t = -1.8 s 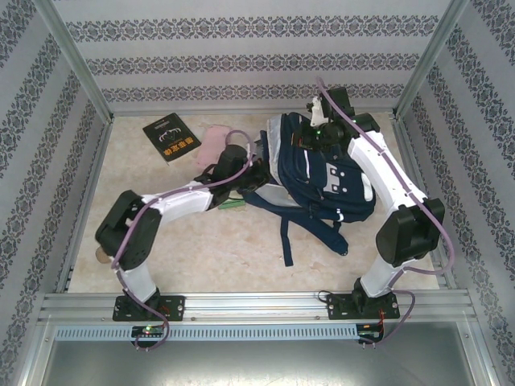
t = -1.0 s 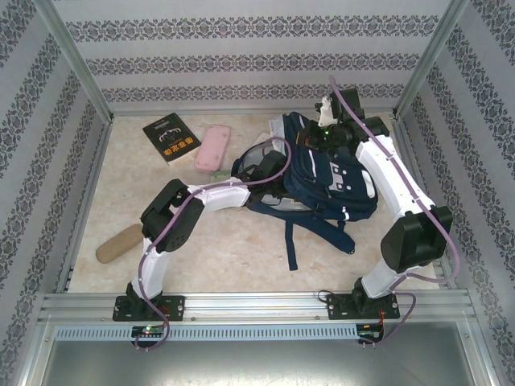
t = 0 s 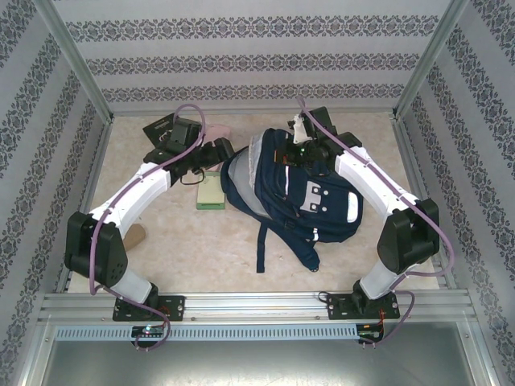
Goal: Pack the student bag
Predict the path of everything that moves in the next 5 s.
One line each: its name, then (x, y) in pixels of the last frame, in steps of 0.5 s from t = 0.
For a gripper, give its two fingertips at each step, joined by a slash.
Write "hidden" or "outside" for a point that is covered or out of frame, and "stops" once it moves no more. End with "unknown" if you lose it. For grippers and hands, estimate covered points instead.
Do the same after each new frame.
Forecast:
navy backpack: (295, 191) (295, 191) (294, 193) (302, 190) (313, 187) stops
black book with orange title: (171, 138) (171, 138) (171, 138) (168, 160) (166, 197) (170, 225) stops
robot's left gripper: (211, 161)/(230, 151) (186, 148)/(203, 136) (176, 139)/(189, 126) (170, 163)/(184, 150) (168, 209)/(183, 194) (165, 237)/(182, 221) (142, 237)/(158, 218) (147, 242)/(158, 228) stops
robot's right gripper: (277, 158)/(278, 159) (276, 160)/(277, 160) (271, 163)/(272, 163) (270, 165)/(271, 165) (279, 164)/(284, 164) (259, 169)/(270, 168) (215, 193)/(226, 192) (194, 214)/(203, 214) (188, 220)/(196, 220) (185, 222)/(191, 223) (171, 206)/(176, 207)

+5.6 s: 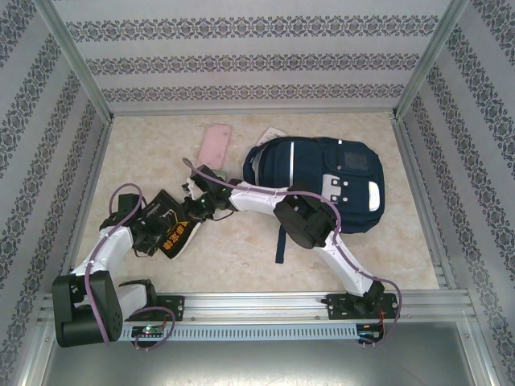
black book with orange title: (168, 224) (182, 197) (196, 170) (199, 146) (203, 140) (204, 136) (207, 140) (210, 144) (231, 153) (274, 162) hidden
robot's left gripper: (158, 245)/(168, 230) (160, 237)/(171, 219) (169, 186)/(176, 164) (186, 167)/(191, 146) (192, 154)/(193, 136) (191, 135)/(192, 131) (195, 139)/(196, 136) (197, 140)/(198, 137) (220, 148)/(221, 146) (263, 160)/(264, 158) (299, 171)/(301, 169)
robot's right gripper: (177, 222)/(182, 223) (183, 217)/(187, 217) (203, 172)/(206, 173) (209, 149)/(211, 152) (211, 140)/(212, 143) (215, 142)/(220, 149) (261, 156)/(272, 159) (276, 171)/(278, 171) (289, 151)/(289, 151) (297, 140)/(298, 140) (296, 140)/(296, 140)

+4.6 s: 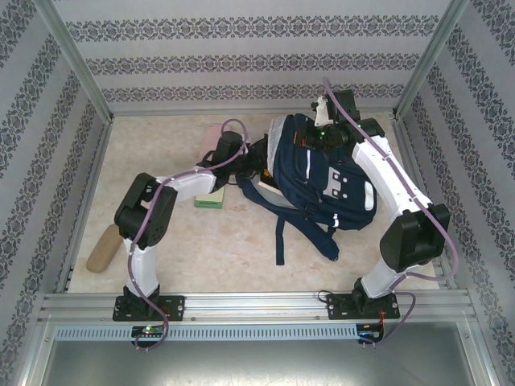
navy backpack: (313, 180) (310, 180) (312, 181) (312, 181) (309, 183) (303, 185) stops
pink pencil case: (213, 148) (213, 148) (213, 148) (213, 148) (213, 148) (213, 148) (219, 147) (217, 148) (214, 148) (213, 149) (224, 154)
robot's left gripper: (271, 161)/(273, 158) (302, 173)/(305, 171) (288, 179)/(302, 171) (242, 165)/(258, 161) (202, 184)/(220, 180) (199, 161)/(225, 160) (197, 153)/(222, 154) (198, 153)/(222, 155) (196, 158)/(221, 157) (197, 163)/(222, 163) (199, 165)/(220, 165)
robot's right gripper: (296, 140)/(297, 141) (297, 139)/(297, 139) (300, 139)/(300, 139) (295, 146)/(295, 146) (289, 151)/(289, 151) (282, 159)/(282, 159) stops

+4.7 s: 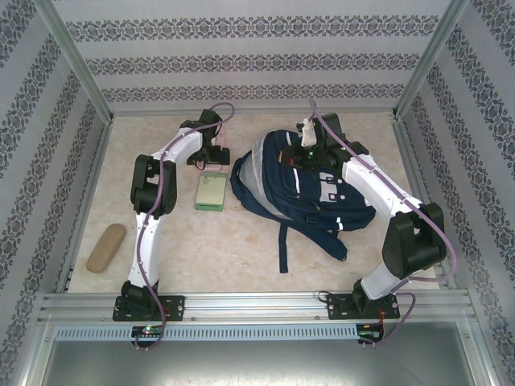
pink pencil case: (213, 149) (231, 157) (248, 165) (264, 171) (270, 171) (269, 178) (268, 179) (267, 179) hidden hidden hidden
robot's left gripper: (198, 163)/(222, 163) (199, 162)/(221, 161) (224, 167)/(247, 166) (257, 183)/(280, 183) (260, 182)/(282, 182) (254, 186)/(280, 187) (252, 181)/(279, 182) (206, 185)/(235, 179) (180, 218)/(205, 204) (162, 223)/(185, 204) (147, 219)/(172, 200)
robot's right gripper: (280, 159)/(281, 160) (280, 159)/(281, 159) (289, 149)/(290, 150) (291, 145)/(291, 146) (291, 147)/(291, 147) (290, 149)/(291, 149) (290, 148)/(291, 148) (280, 156)/(288, 159) (236, 164)/(241, 163) (213, 194)/(213, 194) (208, 212)/(208, 212)

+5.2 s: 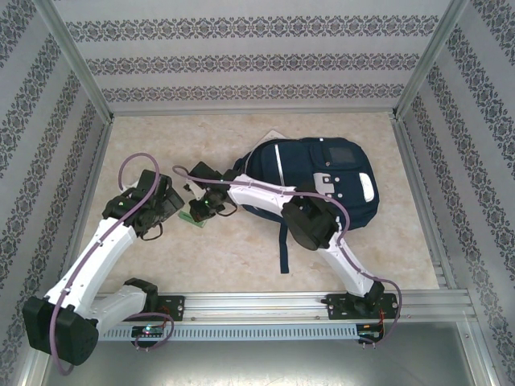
small green notebook: (200, 205) (201, 205) (201, 206) (199, 216) (194, 217) (189, 216) (189, 217) (193, 219) (192, 212) (191, 202) (189, 193)
robot's left gripper: (147, 221)/(173, 202) (171, 237)/(189, 216) (182, 232)/(197, 211) (182, 233)/(198, 212) (186, 225)/(198, 206) (187, 225)/(197, 211) (181, 222)/(192, 209) (180, 226)/(195, 209) (185, 224)/(187, 222) (184, 215)/(187, 212) (182, 203)/(185, 200)
robot's right gripper: (197, 217)/(197, 217) (209, 186)/(216, 185) (208, 190)/(216, 187) (204, 202)/(209, 200) (201, 206)/(206, 205) (201, 209)/(206, 208) (212, 183)/(221, 183) (201, 201)/(209, 201) (197, 208)/(205, 208) (209, 193)/(219, 192) (257, 174)/(272, 171)

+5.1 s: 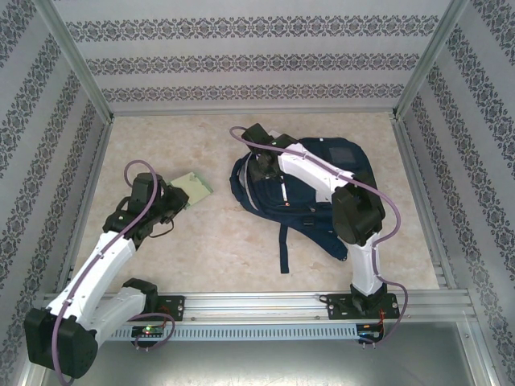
navy backpack: (307, 187) (308, 184) (310, 180) (310, 179) (310, 180) (310, 182) (302, 186) (298, 188) stops
small green notebook: (189, 191) (212, 178) (242, 169) hidden hidden hidden hidden hidden hidden hidden hidden
tan glasses case: hidden hidden (106, 248) hidden hidden hidden hidden (106, 248) (110, 247) (127, 242) (123, 244)
robot's left gripper: (182, 199)/(185, 196) (194, 186)/(196, 184) (250, 174)/(252, 172) (294, 180)/(296, 179) (286, 188)/(304, 181) (221, 184)/(246, 175) (129, 219)/(151, 199) (92, 244)/(109, 219) (113, 249)/(126, 224) (150, 227)/(163, 203) (116, 226)/(132, 200)
robot's right gripper: (259, 174)/(273, 171) (270, 165)/(271, 165) (293, 140)/(294, 140) (294, 141)/(295, 141) (296, 143)/(297, 143) (288, 150)/(289, 150) (268, 168)/(269, 168) (264, 172)/(265, 172) stops

